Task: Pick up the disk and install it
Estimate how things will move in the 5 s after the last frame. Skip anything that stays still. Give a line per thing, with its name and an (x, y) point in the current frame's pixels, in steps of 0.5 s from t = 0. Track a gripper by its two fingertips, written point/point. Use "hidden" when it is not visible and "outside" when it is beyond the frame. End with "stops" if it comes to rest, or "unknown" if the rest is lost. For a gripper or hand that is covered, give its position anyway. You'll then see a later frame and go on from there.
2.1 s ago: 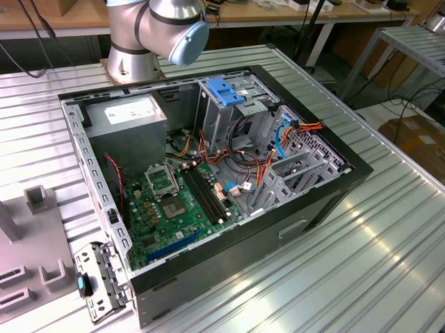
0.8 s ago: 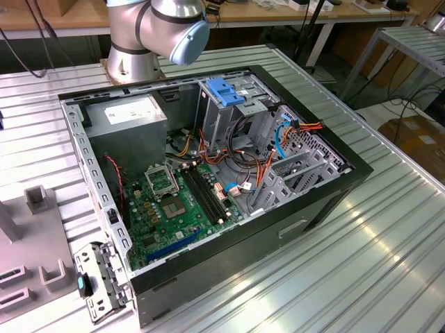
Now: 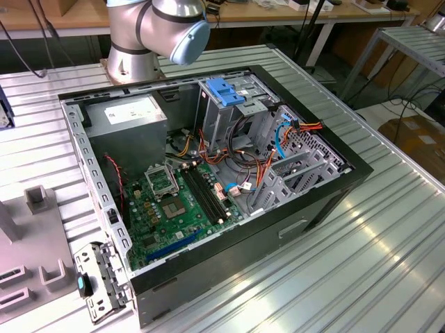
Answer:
hard disk in blue caddy: (5, 111) (8, 102) (11, 92) (13, 84) (16, 74) (19, 68) (22, 66) (25, 64) (29, 64) (33, 64) (38, 63)

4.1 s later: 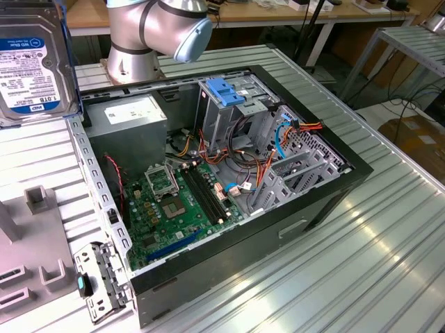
hard disk in blue caddy: (30, 64) (34, 64) (39, 63) (43, 63) (48, 63) (53, 63) (59, 62) (65, 61) (71, 61) (78, 60) (90, 60)
gripper: outside outside outside/(1, 56) (3, 44)/(6, 56) (8, 44)/(11, 56) (17, 43)/(21, 55) (25, 42)/(29, 54) (33, 42)/(37, 53) (41, 41)/(45, 53) (50, 40)/(54, 52) (60, 40)/(65, 52)

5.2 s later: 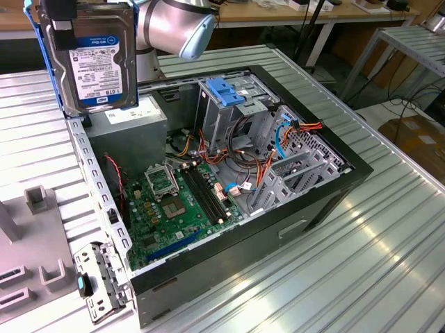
hard disk in blue caddy: (93, 60) (99, 61) (105, 63) (111, 64) (118, 65) (127, 66) (138, 66) (146, 67) (149, 68) stops
gripper: (65, 40)/(70, 52) (73, 42)/(78, 53) (78, 44)/(84, 55) (87, 45)/(93, 56) (93, 46)/(99, 57) (101, 46)/(107, 58) (113, 47)/(120, 58) (122, 48)/(129, 59) (126, 48)/(134, 59) stops

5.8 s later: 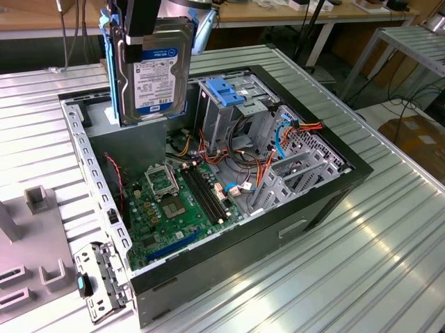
hard disk in blue caddy: (152, 71) (155, 75) (158, 78) (162, 83) (165, 86) (169, 89) (174, 92) (184, 93) (193, 94) (203, 96) (210, 100)
gripper: (129, 52)/(137, 63) (132, 55)/(140, 67) (135, 59)/(143, 71) (139, 63)/(147, 75) (141, 65)/(149, 77) (145, 69)/(153, 81) (151, 72)/(160, 85) (159, 73)/(168, 86) (171, 74)/(181, 86) (184, 75)/(193, 87) (190, 80)/(200, 92)

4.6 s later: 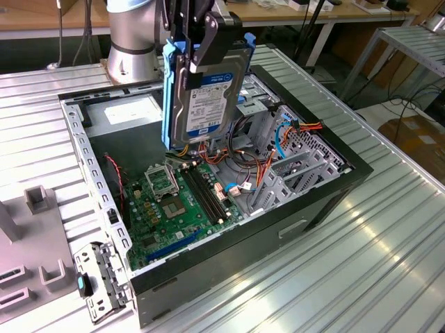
hard disk in blue caddy: (205, 96) (212, 101) (218, 106) (225, 110) (236, 116) (249, 121) (259, 121) (269, 120) (279, 119) (287, 119) (296, 118)
gripper: (185, 76)/(195, 88) (191, 81)/(201, 93) (199, 87)/(210, 100) (207, 93)/(218, 106) (215, 99)/(227, 113) (228, 102)/(240, 116) (243, 102)/(255, 116) (252, 102)/(265, 115) (261, 102)/(273, 115) (271, 102)/(284, 115) (279, 101)/(292, 114)

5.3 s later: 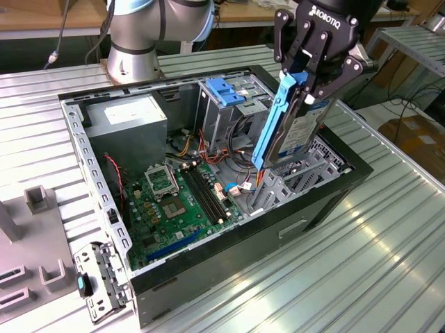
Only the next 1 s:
hard disk in blue caddy: (302, 118) (307, 117) (311, 117)
gripper: (285, 101)/(298, 113) (293, 100)/(306, 112) (298, 100)/(311, 112)

